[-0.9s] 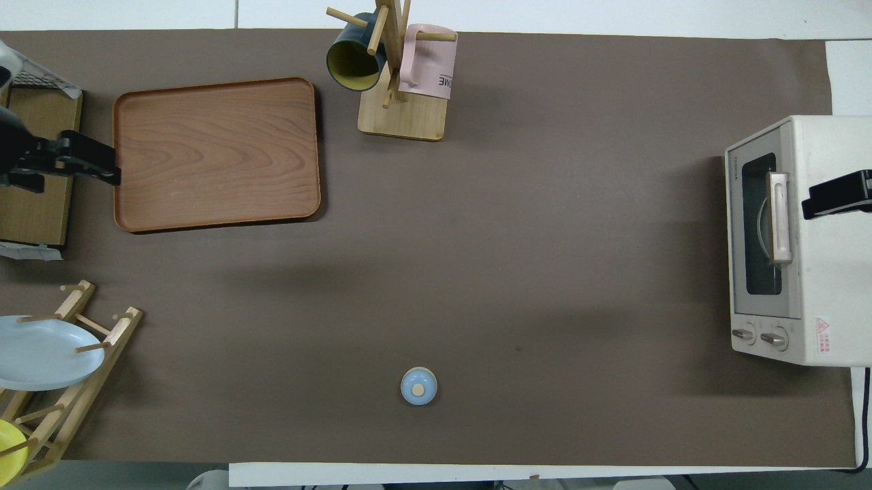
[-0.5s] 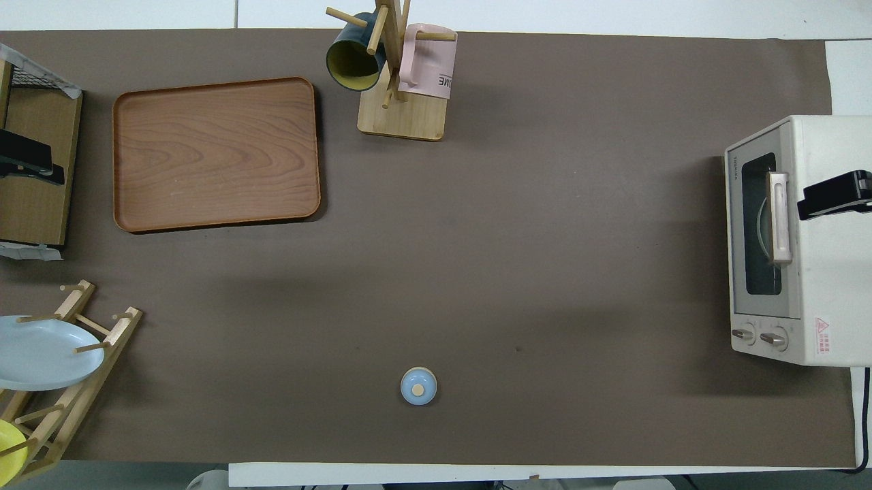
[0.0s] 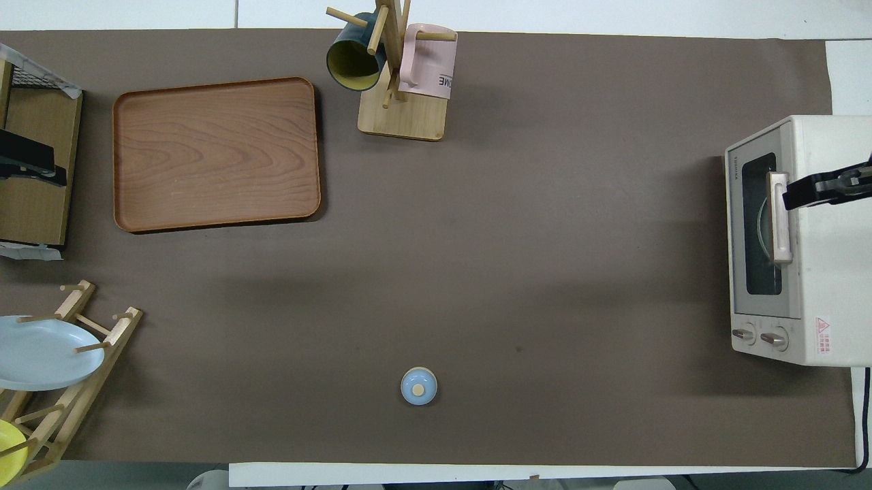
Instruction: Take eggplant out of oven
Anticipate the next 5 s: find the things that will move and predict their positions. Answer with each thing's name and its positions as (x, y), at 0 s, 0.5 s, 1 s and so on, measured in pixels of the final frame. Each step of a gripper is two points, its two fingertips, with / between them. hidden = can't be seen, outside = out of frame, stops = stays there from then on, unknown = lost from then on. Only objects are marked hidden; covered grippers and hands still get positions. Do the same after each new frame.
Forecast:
toaster oven door: (762, 222) (761, 222) (736, 223) (687, 231) stops
pale green plate: (760, 229) (760, 229) hidden (760, 229) (760, 229) (760, 229) (760, 229) (707, 218) (511, 233) (420, 251) (416, 252)
dark purple eggplant: hidden hidden hidden hidden hidden hidden hidden (692, 203) (527, 224) (438, 248) (433, 249)
robot's left gripper: (56, 177)/outside (56, 177)/outside (56, 177)/outside (56, 178)/outside (56, 178)/outside (56, 178)/outside (56, 178)/outside (57, 178)/outside (44, 175)/outside (59, 188)/outside (251, 210)/(198, 225)
robot's right gripper: (837, 195)/(790, 202) (786, 208)/(785, 208) (714, 201)/(713, 201) (625, 197)/(622, 198) (655, 210)/(622, 212) (706, 220)/(671, 223) (709, 229)/(682, 233) (666, 228)/(665, 228) (454, 242)/(453, 242) (371, 248)/(364, 248) (523, 175)/(508, 176)

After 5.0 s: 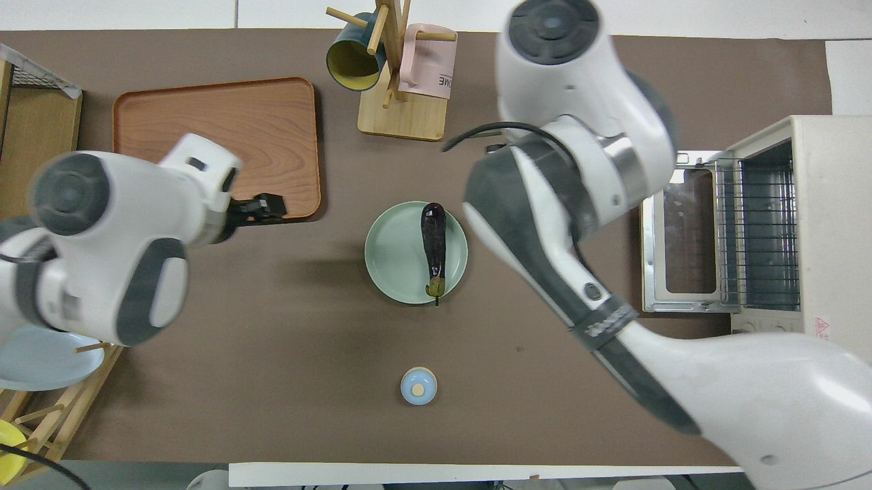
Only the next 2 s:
toaster oven door: (687, 231) (687, 231) (707, 228) (757, 222) (762, 222)
dark purple eggplant: (433, 249) (433, 249) (418, 239) (328, 195) (206, 150)
robot's left gripper: (269, 212)/(217, 227) (443, 260)/(396, 269) (437, 245)/(418, 249) (307, 174)/(287, 179) (224, 145)/(190, 150)
robot's right gripper: (537, 174)/(524, 175) (631, 234)/(630, 234) (653, 231)/(653, 231) (818, 214)/(784, 224) outside/(838, 217)

